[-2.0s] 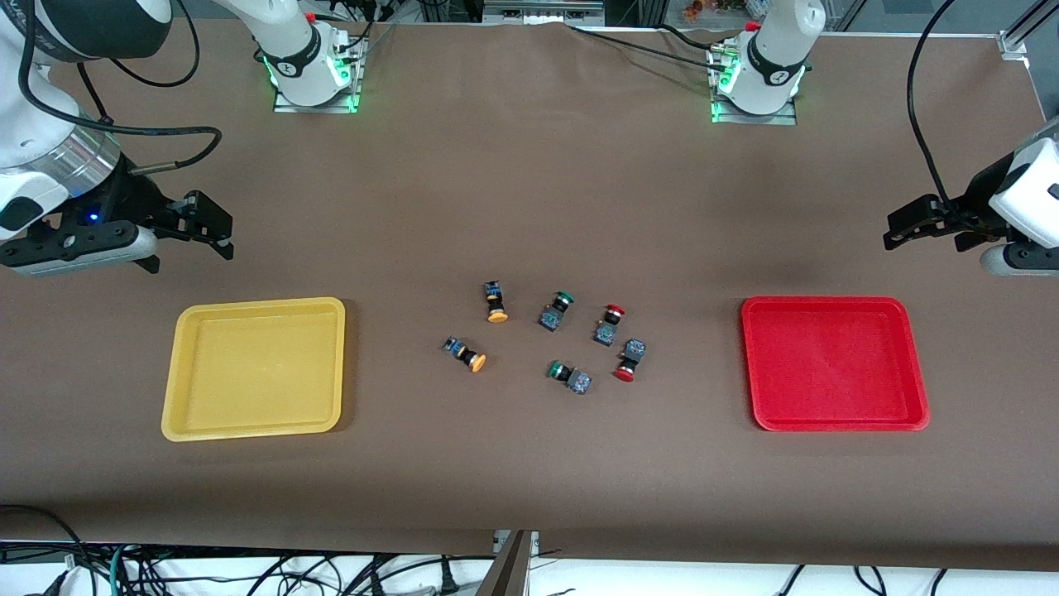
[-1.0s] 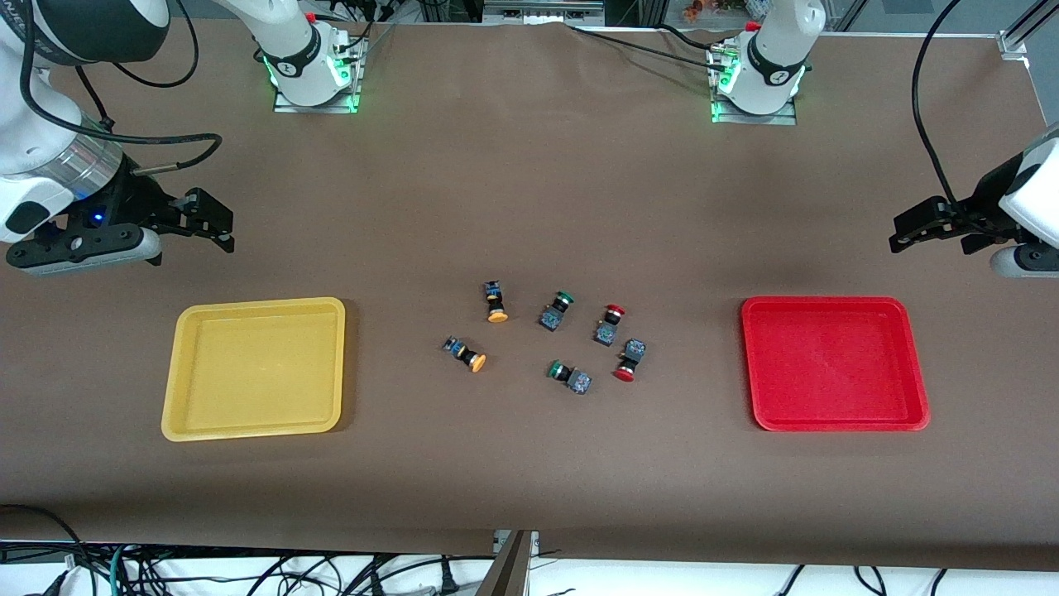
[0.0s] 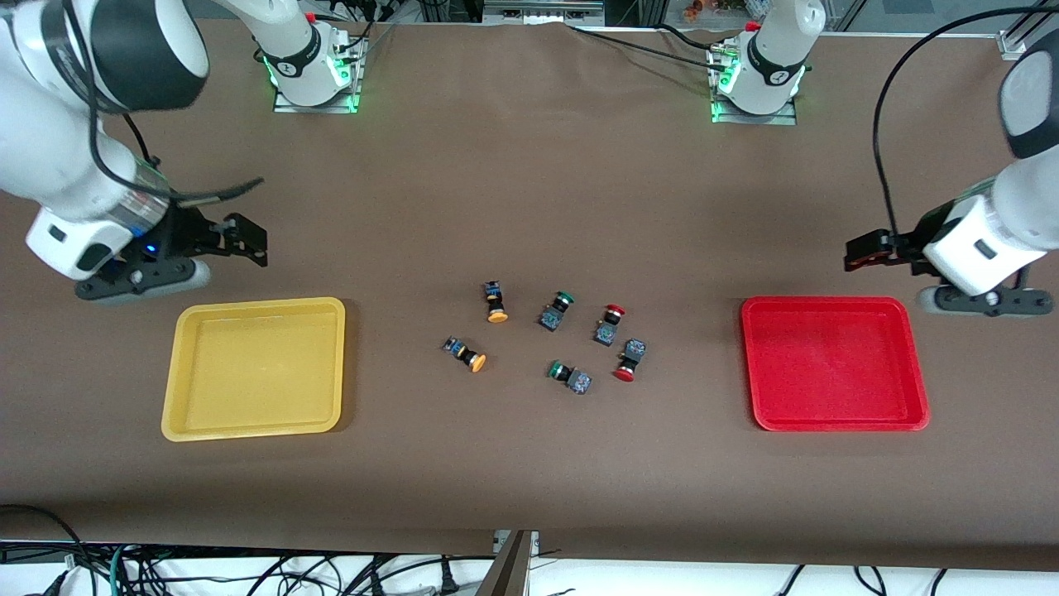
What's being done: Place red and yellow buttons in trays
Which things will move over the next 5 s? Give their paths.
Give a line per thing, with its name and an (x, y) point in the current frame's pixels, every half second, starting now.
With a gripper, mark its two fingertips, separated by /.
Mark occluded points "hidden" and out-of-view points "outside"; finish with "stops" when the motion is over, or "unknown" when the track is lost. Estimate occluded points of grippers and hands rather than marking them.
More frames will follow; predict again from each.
yellow push button: (465, 353) (465, 353) (465, 353) (465, 353) (465, 353) (465, 354) (456, 360) (366, 368) (273, 376) (273, 372) hidden
robot's left gripper: (847, 264)/(908, 267) (767, 298)/(824, 307) (693, 334)/(744, 348) (643, 352)/(689, 368) (633, 360)/(676, 379) (629, 355)/(670, 374) (624, 351)/(665, 371) stops
robot's right gripper: (201, 274)/(262, 261) (257, 282)/(314, 267) (309, 298)/(361, 281) (413, 351)/(453, 328) (434, 366)/(471, 342) (440, 367)/(475, 343) (448, 363)/(464, 353) (392, 363)/(406, 355) (262, 378)/(276, 367) (260, 385)/(288, 366) (313, 366)/(357, 348)

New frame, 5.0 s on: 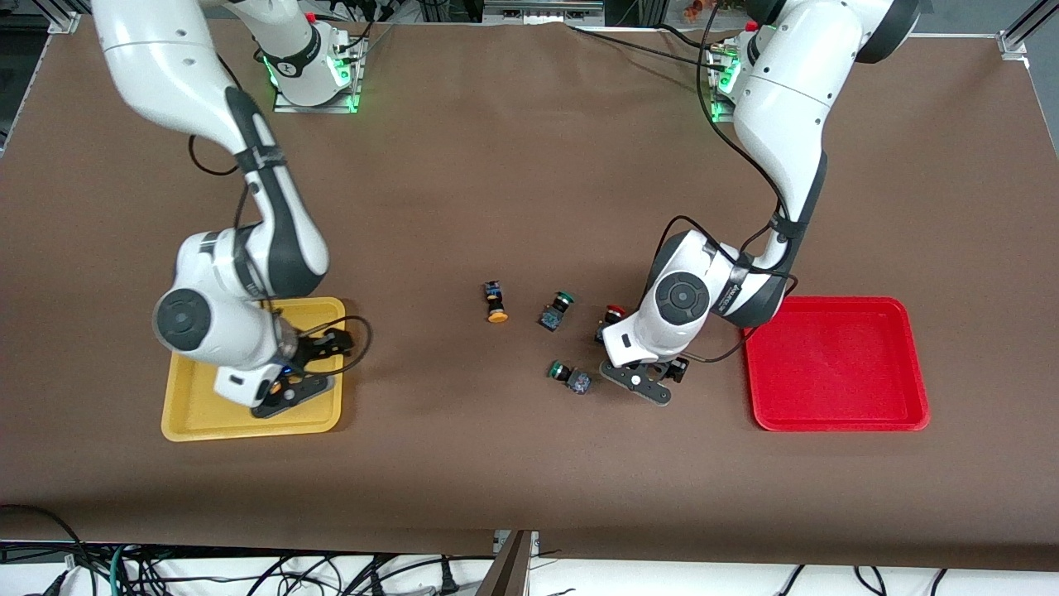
yellow push button: (495, 301) (495, 301) (495, 301) (495, 301) (436, 315) (357, 334) (306, 348) (310, 355) (314, 363) stops
robot's left gripper: (620, 353)/(660, 374) (620, 351)/(659, 371) (630, 358)/(647, 367) (656, 373)/(674, 382) (735, 362)/(753, 373) (802, 356)/(820, 366) (839, 357)/(856, 368) (863, 339)/(880, 347) (861, 340)/(891, 353) (797, 350)/(842, 372) (666, 333)/(709, 355)
robot's right gripper: (305, 370)/(349, 350) (418, 310)/(464, 305) (460, 294)/(504, 292) (472, 291)/(509, 289) (479, 295)/(494, 294) (352, 336)/(368, 330) (294, 351)/(310, 343) (292, 357)/(330, 340) (298, 361)/(342, 344) (300, 314)/(352, 305) (203, 237)/(263, 226)

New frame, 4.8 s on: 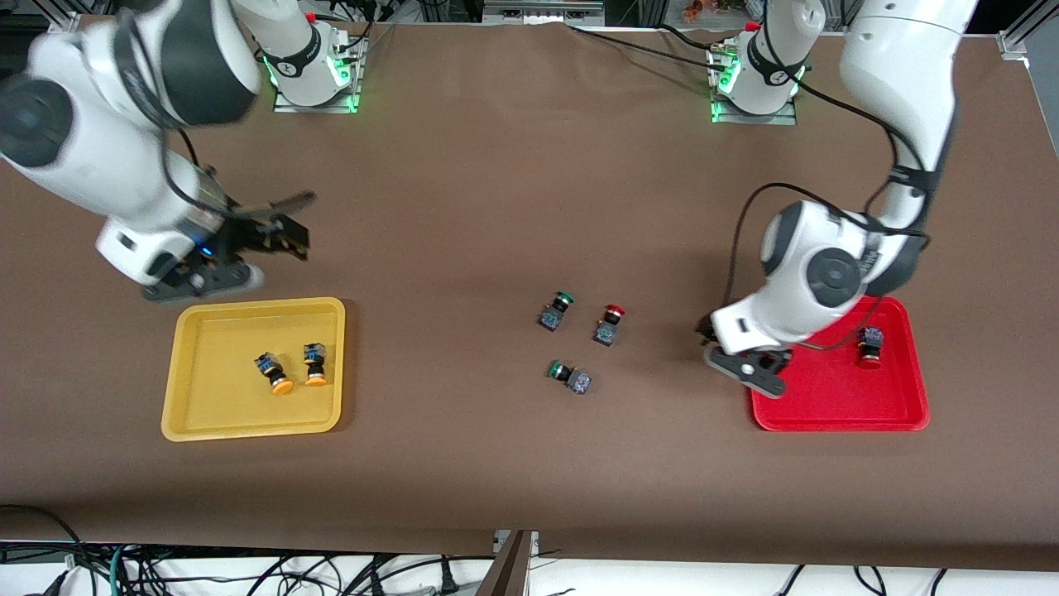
red push button: (609, 324) hidden hidden hidden hidden hidden hidden (804, 344) stops
robot's left gripper: (708, 342)/(752, 366) (612, 326)/(653, 350) (594, 330)/(632, 354) (590, 324)/(627, 346) (596, 328)/(618, 339) (657, 345)/(676, 352) (774, 347)/(794, 355) (793, 352)/(811, 360) (785, 348)/(813, 360) (796, 332)/(844, 348) (840, 275)/(902, 292)
robot's right gripper: (245, 267)/(303, 256) (148, 216)/(211, 205) (148, 217)/(212, 204) (149, 220)/(214, 207) (153, 227)/(217, 214) stops

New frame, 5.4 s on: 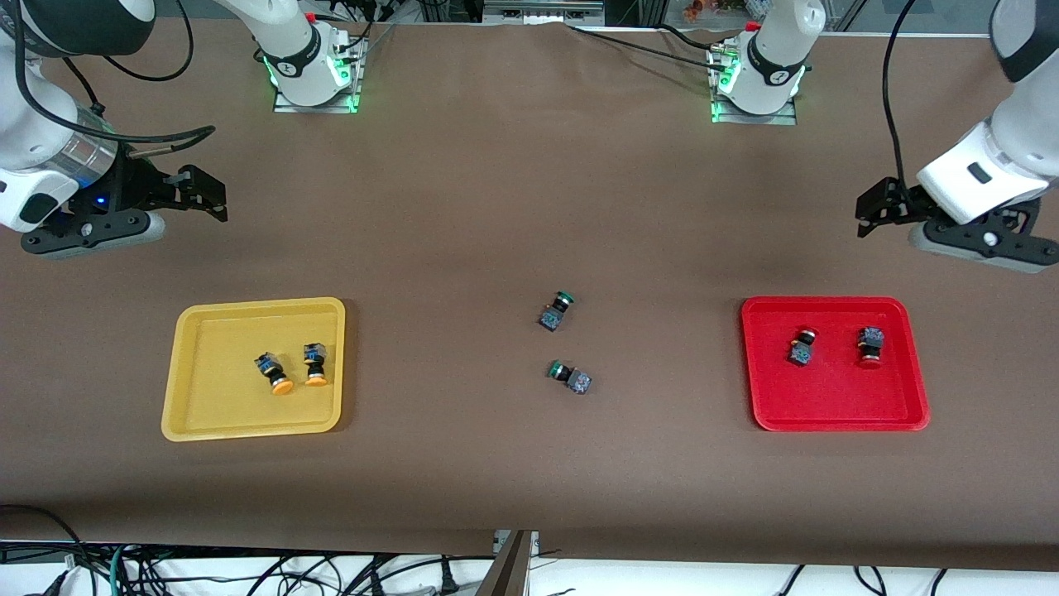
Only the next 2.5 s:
robot's left gripper: (863, 231)/(931, 246) (872, 207)/(940, 215) stops

